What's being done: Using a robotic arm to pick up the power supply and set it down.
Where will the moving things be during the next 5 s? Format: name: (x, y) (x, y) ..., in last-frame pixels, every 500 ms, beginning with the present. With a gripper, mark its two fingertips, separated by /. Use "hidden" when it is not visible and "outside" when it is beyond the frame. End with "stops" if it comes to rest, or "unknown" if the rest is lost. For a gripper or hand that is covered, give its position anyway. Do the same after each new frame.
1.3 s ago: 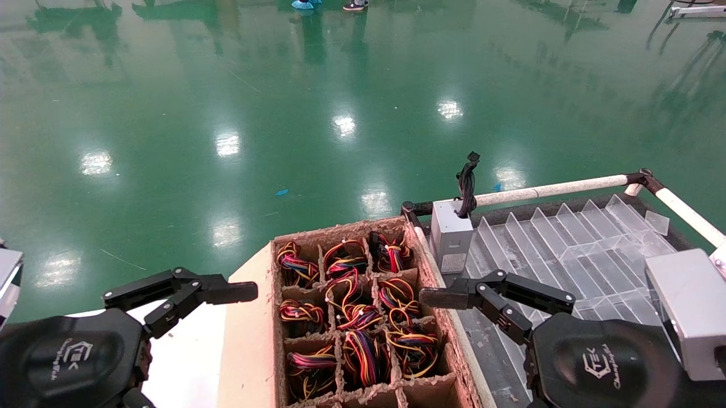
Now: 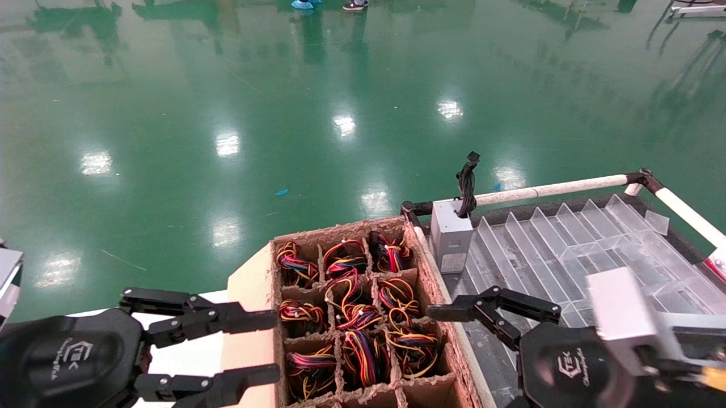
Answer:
grey power supply with colored wires: (415, 356) (415, 356) (415, 356) (415, 356) (415, 353) (414, 345) (413, 292) (440, 231) (479, 227) (483, 251) (472, 260)
robot's left gripper: (273, 377)/(272, 311) (278, 352)/(278, 331) (278, 344)/(278, 338) (278, 344)/(278, 338) (278, 344)/(278, 338) (278, 345)/(278, 337) (277, 360)/(276, 324) (268, 390)/(268, 303) outside/(258, 291) stops
robot's right gripper: outside/(433, 336) outside/(429, 344) (423, 388)/(424, 332) (416, 371)/(417, 333) (415, 359)/(415, 343) (414, 329)/(414, 324) (414, 234)/(415, 230) (451, 155)/(452, 151) (494, 167)/(495, 163) (490, 193)/(491, 190) (475, 206)/(476, 203)

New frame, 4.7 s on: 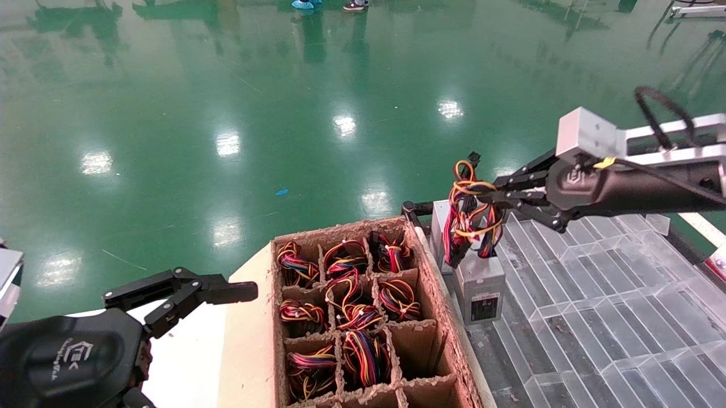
grey power supply with colored wires: (476, 261) (468, 259) (468, 254) (474, 256) (475, 262) (472, 263) (473, 266) (473, 269) (467, 270) stops
robot's right gripper: (483, 200)/(484, 197) (471, 208)/(472, 205) (478, 199)/(479, 196) (483, 210)/(484, 207) (483, 216)/(484, 214) (478, 216)/(479, 213) (479, 221)/(480, 219) (478, 225)/(479, 222) (474, 221)/(478, 208) (465, 219)/(476, 189) (451, 232)/(468, 190)

